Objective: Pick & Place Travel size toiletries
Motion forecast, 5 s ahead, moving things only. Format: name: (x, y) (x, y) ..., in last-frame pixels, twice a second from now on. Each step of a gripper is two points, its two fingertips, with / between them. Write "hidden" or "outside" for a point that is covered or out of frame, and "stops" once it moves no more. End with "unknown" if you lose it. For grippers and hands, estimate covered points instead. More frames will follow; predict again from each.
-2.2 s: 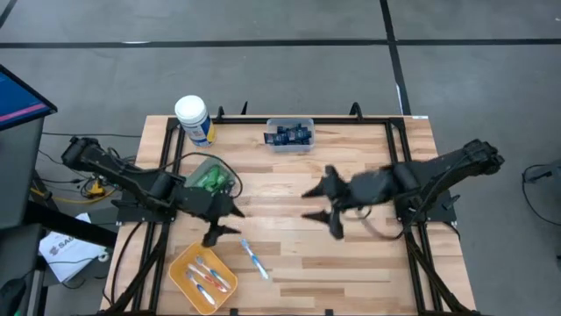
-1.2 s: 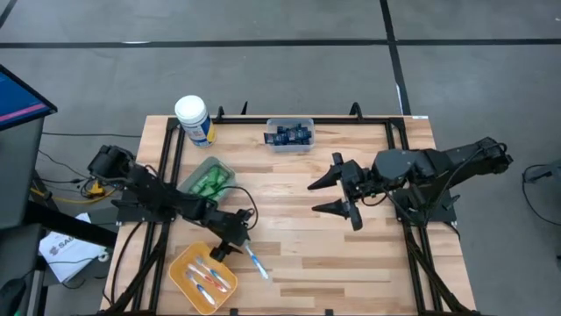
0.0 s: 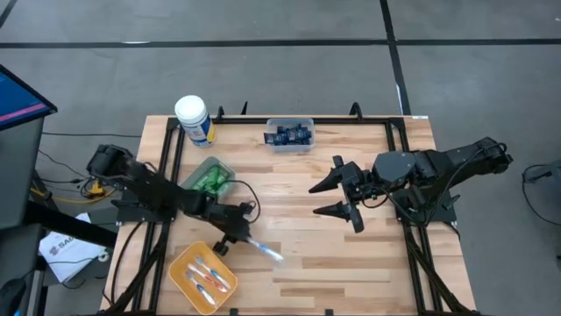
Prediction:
blue and white toothbrush: (264, 248) (229, 254) (208, 269) (205, 274) stops
robot's left gripper: (250, 239)/(248, 242) (214, 244)/(212, 247) (182, 267)/(181, 270) (182, 267)/(180, 275) (183, 263)/(178, 270) (188, 206)/(188, 206) (171, 171)/(171, 171) (177, 167)/(177, 167) (208, 196)/(208, 196) (214, 207)/(214, 207) (214, 205)/(214, 205)
robot's right gripper: (315, 211)/(311, 192) (314, 208)/(310, 190) (312, 204)/(309, 186) (312, 204)/(309, 186) (319, 186)/(316, 169) (370, 144)/(370, 144) (379, 154)/(379, 154) (370, 167)/(370, 167) (358, 176)/(358, 176) (355, 181)/(355, 181) (355, 180)/(355, 180)

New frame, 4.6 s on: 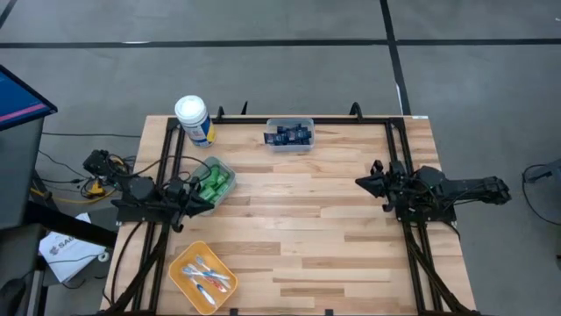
robot's left gripper: (214, 207)/(214, 207) (214, 205)/(213, 205) (210, 216)/(210, 217) (216, 202)/(216, 202) (217, 196)/(217, 197) stops

